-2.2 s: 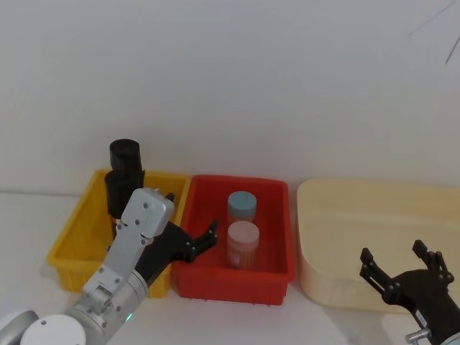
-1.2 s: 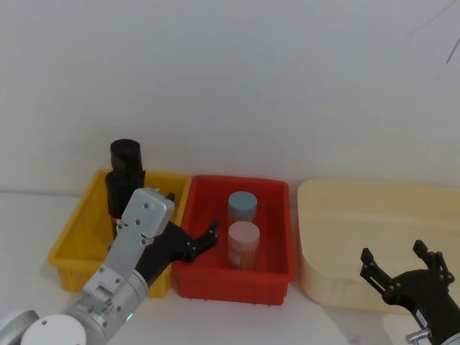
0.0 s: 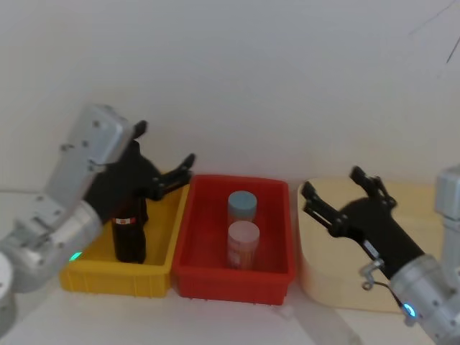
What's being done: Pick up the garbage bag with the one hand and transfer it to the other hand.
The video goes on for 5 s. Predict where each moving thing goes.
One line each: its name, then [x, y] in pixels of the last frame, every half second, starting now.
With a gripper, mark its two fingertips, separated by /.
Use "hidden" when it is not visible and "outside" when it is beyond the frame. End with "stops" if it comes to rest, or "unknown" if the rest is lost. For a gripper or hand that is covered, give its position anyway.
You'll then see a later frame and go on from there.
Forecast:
left gripper: [144, 123]/[193, 156] [89, 152]/[132, 198] [88, 170]/[126, 211] [87, 173]/[126, 210] [94, 174]/[133, 205] [108, 173]/[144, 201] [121, 171]/[155, 198] [125, 171]/[158, 198] [127, 173]/[157, 197] [129, 176]/[154, 195] [132, 178]/[151, 194]
right gripper: [306, 185]/[354, 170] [234, 175]/[277, 157] [206, 193]/[247, 169] [203, 203]/[243, 177] [206, 210]/[245, 185] [209, 217]/[245, 193] [210, 224]/[245, 200] [215, 235]/[247, 210] [218, 241]/[247, 217] [220, 243]/[245, 221] [221, 244]/[243, 226]

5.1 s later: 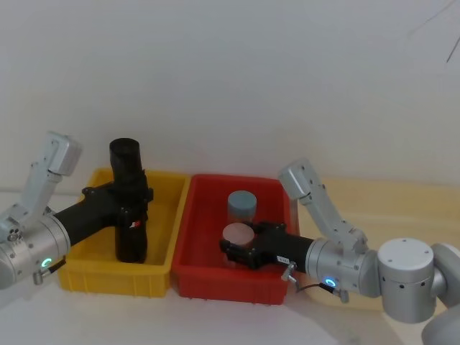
black garbage bag roll: [131, 216] [138, 186] [145, 156] [169, 117] [225, 76] [301, 75] [343, 82] [357, 86] [361, 87] stops
pink-lidded toothpick jar: [238, 247] [249, 224] [260, 201] [292, 171] [362, 146] [427, 174] [418, 224] [408, 233] stops
left gripper: [132, 179]/[151, 193] [139, 149]/[157, 163] [146, 119]/[163, 132] [168, 79]/[185, 92] [223, 36]/[241, 49] [300, 33]/[317, 45] [343, 38]/[361, 51] [357, 42]/[376, 55] [361, 43]/[380, 56] stops
right gripper: [221, 244]/[243, 226] [233, 219]/[256, 200] [244, 194]/[268, 174] [276, 163]/[303, 144] [345, 139]/[377, 121] [410, 164]/[444, 149] [433, 185]/[459, 172] [429, 180]/[459, 163] [392, 151]/[438, 128] [366, 136]/[414, 102] [343, 124]/[389, 90]

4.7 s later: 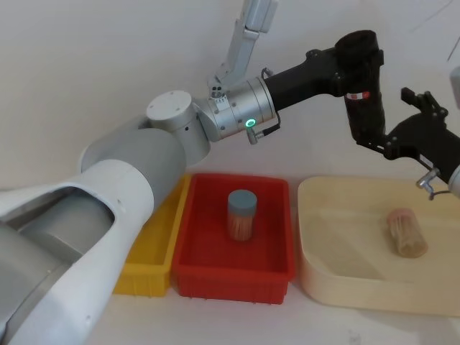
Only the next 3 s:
black garbage bag roll: [362, 87] [362, 88] [364, 89] [360, 91] [358, 92] [375, 105] [417, 163]
left gripper: [362, 43]/[382, 57] [363, 43]/[382, 57] [367, 44]/[387, 58] [367, 44]/[387, 58] [365, 43]/[390, 57] [365, 41]/[394, 64] [361, 41]/[392, 64]
right gripper: [356, 132]/[404, 93] [334, 119]/[379, 88] [331, 113]/[370, 88] [331, 109]/[364, 89] [330, 109]/[362, 89] [349, 112]/[381, 93] [393, 125]/[426, 110]

